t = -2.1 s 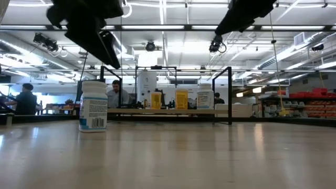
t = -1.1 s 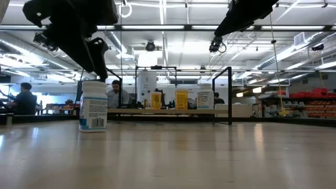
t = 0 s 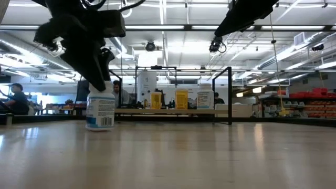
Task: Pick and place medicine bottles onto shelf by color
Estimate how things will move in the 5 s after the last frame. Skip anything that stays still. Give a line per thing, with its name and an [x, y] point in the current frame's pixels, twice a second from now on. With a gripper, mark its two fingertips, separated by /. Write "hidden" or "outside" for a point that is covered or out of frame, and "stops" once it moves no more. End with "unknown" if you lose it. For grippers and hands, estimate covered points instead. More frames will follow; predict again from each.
large white bottle with blue label: [100, 106] [120, 97] [141, 88] [153, 85] [152, 91] [152, 96] stops
robot's left gripper: [110, 91]/[105, 90] [130, 89]/[131, 88] [150, 71]/[156, 68] [154, 82]/[160, 81] [154, 86]/[161, 86] [153, 88]/[160, 88] [152, 88]/[160, 88] [150, 89]/[160, 89] [151, 87]/[161, 87] [152, 84]/[162, 84] [156, 74]/[164, 73]
robot's right gripper: [217, 35]/[216, 36] [219, 36]/[218, 38] [220, 38]/[219, 39] [223, 41]/[222, 42] [226, 43]/[225, 44] stops

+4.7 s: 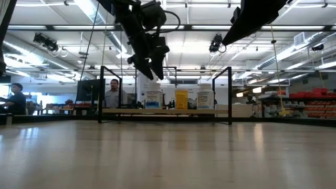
robot's left gripper: [153, 79]/[163, 79] [160, 69]/[168, 70] [172, 58]/[178, 58] [183, 64]/[191, 62] [170, 58]/[175, 48] [167, 51]/[170, 38] [166, 50]/[168, 35] [165, 50]/[168, 36] [165, 54]/[168, 39] [161, 60]/[163, 46] [156, 64]/[156, 53]
robot's right gripper: [225, 44]/[224, 45] [226, 45]/[225, 46] [226, 46]/[225, 47] [232, 44]/[231, 45] outside/[328, 40] outside outside outside outside outside [265, 83]/[255, 89]

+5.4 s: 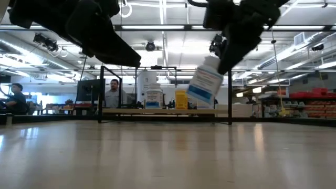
small white bottle with blue label: [206, 80] [161, 85] [135, 96] [139, 107] [141, 109] [141, 109] [141, 109] [141, 109] [141, 109] [141, 109] [135, 105]
robot's left gripper: [140, 65]/[140, 59] [118, 67]/[118, 65] [102, 73]/[101, 74] [99, 73]/[98, 72] [106, 65]/[110, 62] [130, 75]/[139, 71] [143, 77]/[149, 71] [144, 94]/[155, 91] [142, 99]/[152, 99] [140, 101]/[147, 101] [140, 99]/[144, 100]
robot's right gripper: [221, 74]/[217, 79] [176, 78]/[173, 80] [146, 87]/[146, 88] [148, 96]/[148, 97] [157, 93]/[155, 95] [197, 60]/[193, 66] [227, 73]/[224, 80] [244, 95]/[241, 100] stops

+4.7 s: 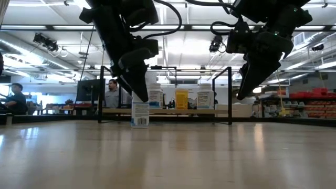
large white bottle with blue label: [154, 96] [154, 96] [153, 96] [152, 96] [151, 96] [149, 96] [145, 96] [141, 96] stops
small white bottle with blue label: [141, 109] [131, 102] [125, 98] [124, 96] [124, 94] [121, 93] [116, 95] [111, 96] [113, 96] [116, 97] [118, 97]
wooden shelf with black frame: [165, 101] [165, 101] [164, 101] [163, 101] [162, 101] [160, 101] [156, 101] [152, 101] stops
amber pill bottle: [181, 99] [181, 99] [181, 99] [179, 99] [178, 99] [176, 99] [172, 99] [169, 99] stops
large white bottle with printed label: [205, 97] [205, 97] [205, 97] [204, 97] [202, 97] [200, 97] [196, 96] [192, 96] stops
robot's left gripper: [140, 101]/[146, 101] [135, 95]/[138, 96] [128, 83]/[130, 84] [126, 83]/[128, 85] [125, 85]/[131, 84] [119, 87]/[124, 87] [116, 88]/[117, 89] [114, 89]/[114, 90] [118, 87]/[120, 88] [118, 83]/[120, 85] [104, 75]/[107, 75]
robot's right gripper: [243, 95]/[240, 99] [243, 95]/[240, 99] [244, 95]/[240, 99] [241, 95]/[238, 98] [234, 92]/[232, 95] [236, 91]/[234, 94] stops

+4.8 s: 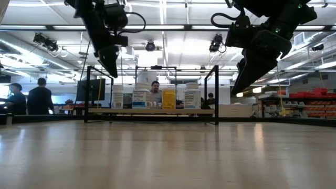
robot's left gripper: [114, 76]/[117, 77] [96, 84]/[99, 83] [86, 89]/[90, 89] [85, 87]/[90, 83] [86, 70]/[89, 65] [87, 75]/[89, 72] [90, 75]/[92, 73] [102, 80]/[103, 80] [110, 49]/[110, 49] [101, 71]/[101, 71] [105, 82]/[105, 82]
robot's right gripper: [237, 92]/[234, 94] [239, 92]/[236, 95] [218, 71]/[218, 74] [180, 54]/[181, 57] [143, 54]/[144, 55] [121, 63]/[121, 64] [118, 67]/[118, 67] [146, 86]/[146, 86] [177, 80]/[177, 81] [186, 80]/[185, 81] [181, 82]/[181, 83]

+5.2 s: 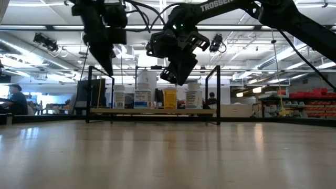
robot's left gripper: [112, 76]/[112, 76] [112, 88]/[112, 88] [113, 92]/[113, 92] [120, 92]/[120, 92] [122, 92]/[122, 92] [118, 89]/[118, 89] [125, 72]/[125, 72] [126, 62]/[126, 62] [122, 57]/[122, 57] [101, 48]/[101, 48] [84, 24]/[83, 23]
robot's right gripper: [181, 82]/[180, 83] [189, 79]/[188, 79] [188, 78]/[187, 79] [188, 78]/[187, 79] [188, 78]/[187, 79] [188, 78]/[187, 79] [186, 74]/[185, 75] [168, 75]/[167, 76] [167, 51]/[167, 52] [197, 58]/[197, 58] [222, 77]/[222, 77]

